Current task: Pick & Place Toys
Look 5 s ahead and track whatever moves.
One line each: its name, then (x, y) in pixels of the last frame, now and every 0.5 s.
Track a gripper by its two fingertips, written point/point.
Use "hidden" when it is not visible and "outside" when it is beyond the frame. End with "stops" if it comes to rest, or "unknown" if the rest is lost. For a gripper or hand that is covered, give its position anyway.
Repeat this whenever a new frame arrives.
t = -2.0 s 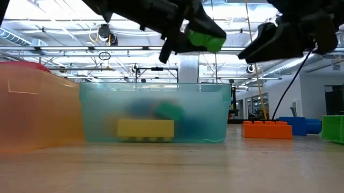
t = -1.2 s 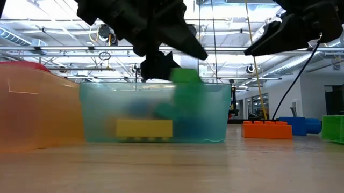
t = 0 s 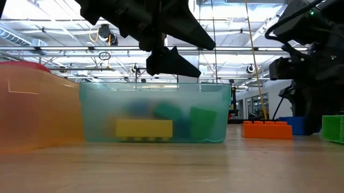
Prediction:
blue toy block: (299, 126) (262, 103) (242, 70) (234, 62) (230, 63) (208, 49) (180, 57) (172, 81) (183, 118) stops
robot's left gripper: (200, 74)/(213, 48) (211, 54)/(228, 23) (208, 74)/(228, 48) (225, 71)/(245, 44) (231, 66)/(239, 55) (217, 48)/(224, 38) (178, 58)/(184, 50) (173, 76)/(178, 68) (170, 80)/(184, 60) (172, 77)/(186, 56) (172, 77)/(186, 55)
robot's right gripper: (305, 127)/(298, 126) (265, 107)/(260, 105) (242, 71)/(239, 68) (229, 64)/(227, 61) (230, 68)/(228, 64) (239, 55)/(236, 51) (250, 46)/(246, 44) (250, 49)/(245, 49) (261, 49)/(251, 55) (288, 120)/(264, 123) (278, 136)/(264, 133)

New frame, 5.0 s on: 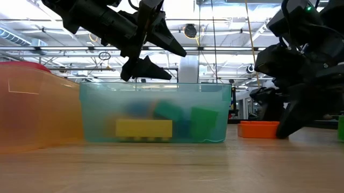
orange toy brick: (261, 130) (245, 76) (236, 53) (233, 50) (221, 50) (191, 58) (163, 92) (152, 108) stops
green toy block: (343, 129) (343, 129) (343, 129) (343, 129) (343, 129) (343, 129) (343, 129) (343, 129) (323, 116) (289, 94) (258, 72)
robot's left gripper: (172, 77)/(186, 55) (176, 70)/(190, 45) (209, 54)/(225, 26) (233, 59)/(247, 41) (237, 54)/(242, 47) (187, 56)/(191, 50) (162, 90)/(166, 85) (161, 91)/(174, 71) (161, 92)/(175, 69) (160, 92)/(175, 69) (169, 74)/(183, 48)
robot's right gripper: (278, 136)/(264, 133) (260, 96)/(254, 94) (241, 60)/(238, 56) (240, 59)/(237, 55) (240, 59)/(237, 54) (244, 50)/(240, 47) (246, 51)/(242, 48) (310, 53)/(273, 62) outside/(326, 121) outside/(339, 133) (255, 77)/(247, 70)

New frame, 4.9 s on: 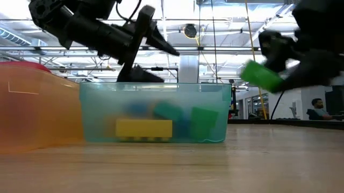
green toy block: (262, 77) (239, 52) (222, 37) (201, 48) (168, 80) (167, 88) (167, 94) stops
robot's left gripper: (165, 82)/(179, 57) (209, 43)/(228, 13) (226, 52)/(241, 30) (204, 44)/(212, 34) (176, 83)/(183, 73) (166, 57)/(168, 27) (100, 12)/outside (93, 56)/(84, 44) (94, 61)/(87, 51) stops
robot's right gripper: (273, 90)/(260, 83) (228, 61)/(225, 54) (227, 50)/(225, 43) (237, 43)/(234, 37) (247, 15)/(246, 16) (276, 8)/(270, 13) outside/(298, 4) (303, 7)/(290, 16) (292, 38)/(278, 45) (295, 41)/(279, 49) (295, 41)/(279, 50)

